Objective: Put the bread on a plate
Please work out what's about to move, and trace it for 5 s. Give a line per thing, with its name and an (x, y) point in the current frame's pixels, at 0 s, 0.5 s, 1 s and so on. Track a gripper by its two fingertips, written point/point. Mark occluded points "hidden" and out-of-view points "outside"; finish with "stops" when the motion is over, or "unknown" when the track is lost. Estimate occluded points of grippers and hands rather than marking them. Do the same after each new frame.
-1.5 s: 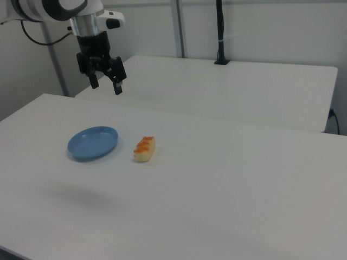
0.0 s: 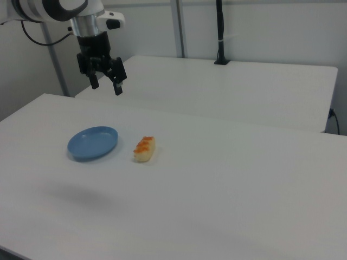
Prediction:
bread roll: (145, 149) (145, 149) (145, 149) (145, 149) (145, 149) (145, 149) (144, 150) (143, 150) (142, 149) (142, 148) (112, 140)
gripper: (119, 93)/(98, 88) (121, 93)/(99, 89) (129, 96)/(107, 91) (146, 108)/(125, 103) (158, 129)/(138, 125) (149, 145)/(130, 141) (152, 151)/(137, 148) (154, 149)/(135, 146) (152, 153)/(138, 150) (150, 151)/(139, 148) (119, 135)/(108, 131)

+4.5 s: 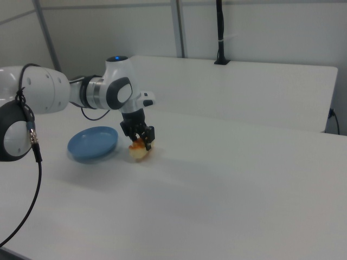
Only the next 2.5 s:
bread roll: (142, 148) (109, 140) (92, 135) (94, 137) stops
gripper: (149, 150)/(138, 146) (115, 135)/(104, 132) (100, 139)/(90, 135) (103, 139)/(88, 135) (109, 119)/(93, 115) (132, 90)/(110, 88)

